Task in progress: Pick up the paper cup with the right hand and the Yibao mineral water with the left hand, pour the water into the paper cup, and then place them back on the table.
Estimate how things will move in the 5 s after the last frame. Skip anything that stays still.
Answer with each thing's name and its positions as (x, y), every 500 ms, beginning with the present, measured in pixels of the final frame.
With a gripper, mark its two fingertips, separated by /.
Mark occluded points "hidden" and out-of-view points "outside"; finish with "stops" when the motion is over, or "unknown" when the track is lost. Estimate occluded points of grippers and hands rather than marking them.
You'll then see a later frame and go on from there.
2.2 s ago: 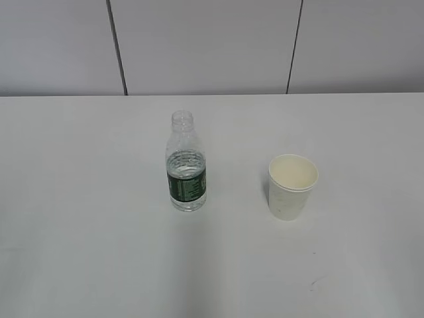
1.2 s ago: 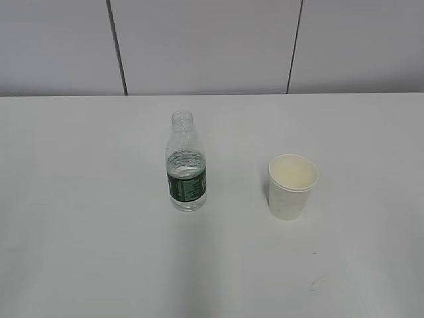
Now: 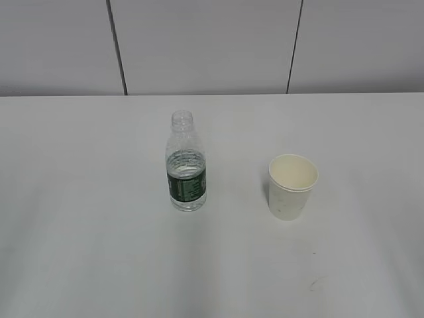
robot's left gripper: outside outside outside (9, 145)/(40, 157) (54, 195)/(78, 206) (88, 194)/(110, 212) (133, 170)/(156, 189) (162, 163)/(184, 178) (175, 166)/(197, 183) (172, 172)/(195, 187) (184, 164)/(206, 179)
robot's right gripper: outside outside outside (360, 184)/(397, 165) (327, 248)/(355, 228) (307, 248)/(335, 225) (296, 221)/(323, 201) (286, 215)/(311, 194) (279, 215)/(302, 194) (276, 203)/(297, 183) (274, 203)/(291, 184)

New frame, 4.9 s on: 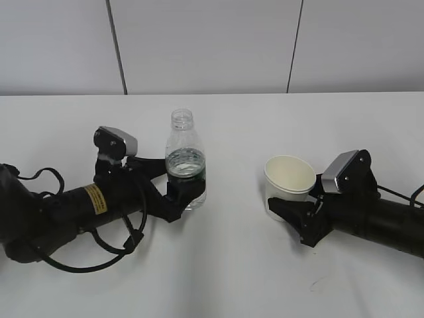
clear water bottle with green label: (185, 164) (186, 165) (187, 163) (189, 161) (187, 133) (180, 121) (178, 118) stops
white paper cup: (288, 187) (288, 188) (288, 188) (282, 193) (265, 193) (232, 194) (227, 186) (222, 191) (218, 196) (215, 199) (219, 197)
robot's left gripper: (176, 169)/(199, 184) (193, 171)/(211, 184) (196, 172)/(208, 180) (197, 167)/(209, 178) (194, 133)/(206, 148) (182, 113)/(194, 131) (177, 101)/(186, 121) (177, 94)/(184, 115) (178, 92)/(183, 112) (177, 91)/(180, 110) (177, 91)/(180, 110)
robot's right gripper: (274, 203)/(291, 184) (274, 203)/(291, 185) (274, 203)/(290, 185) (270, 207)/(284, 187) (249, 211)/(260, 187) (222, 211)/(232, 185) (219, 206)/(228, 181) (216, 210)/(224, 184) (206, 217)/(213, 190) (208, 216)/(216, 189) (212, 213)/(221, 188)

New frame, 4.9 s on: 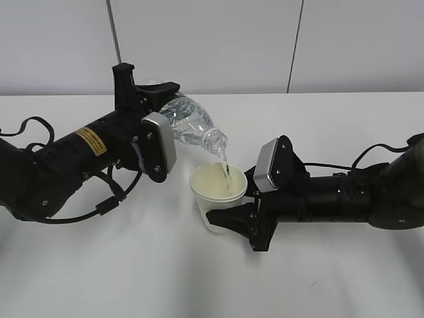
clear water bottle with green label: (180, 116) (183, 122) (181, 121) (180, 121) (180, 121) (180, 121) (172, 123) (154, 115) (152, 138) (161, 168) (173, 195)
white paper cup: (219, 197) (219, 197) (219, 197) (219, 197) (219, 197) (219, 197) (218, 194) (218, 187) (255, 170) (281, 164) (292, 166)
robot's left gripper: (177, 91)/(180, 110) (178, 97)/(180, 116) (176, 96)/(179, 115) (177, 96)/(179, 114) (177, 95)/(178, 114) (177, 95)/(178, 114) (168, 101)/(174, 120) (152, 114)/(168, 127) (156, 133)/(171, 145) (177, 179)/(189, 194) (181, 201)/(192, 216)
robot's right gripper: (212, 215)/(221, 189) (213, 215)/(222, 189) (213, 215)/(221, 189) (213, 215)/(221, 189) (213, 215)/(221, 189) (213, 215)/(221, 189) (210, 212)/(219, 186) (210, 206)/(220, 181) (246, 179)/(259, 161) (268, 171)/(285, 156) (277, 178)/(296, 165)

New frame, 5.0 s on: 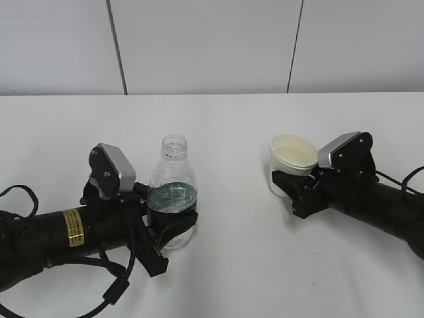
clear water bottle with green label: (172, 195) (177, 194) (181, 188) (182, 189) (183, 191) (183, 195) stops
robot's left gripper: (181, 201)/(192, 216) (185, 200)/(196, 215) (189, 193)/(200, 207) (189, 194)/(200, 208) (191, 196)/(202, 212) (190, 194)/(206, 215) (172, 196)/(189, 220) (133, 212)/(151, 235) (43, 165)/(70, 171) (19, 152)/(47, 155) outside/(15, 141)
robot's right gripper: (277, 176)/(296, 163) (279, 181)/(298, 168) (279, 180)/(299, 168) (277, 181)/(302, 165) (281, 187)/(307, 171) (282, 190)/(308, 174) (289, 210)/(315, 194) (309, 208)/(338, 198) (346, 186)/(381, 183) (348, 149)/(384, 150) (370, 132)/(408, 134)

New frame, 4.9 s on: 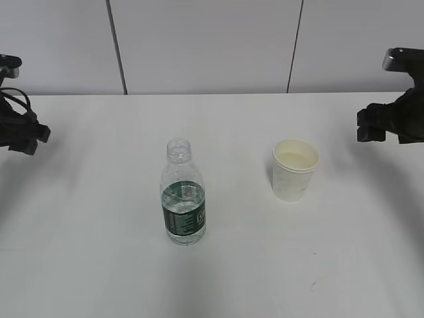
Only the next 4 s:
robot's left gripper: outside/(27, 143) outside/(13, 140) outside outside outside stops
robot's right gripper: (364, 136)/(401, 138) (391, 116)/outside (397, 115)/outside outside outside outside stops

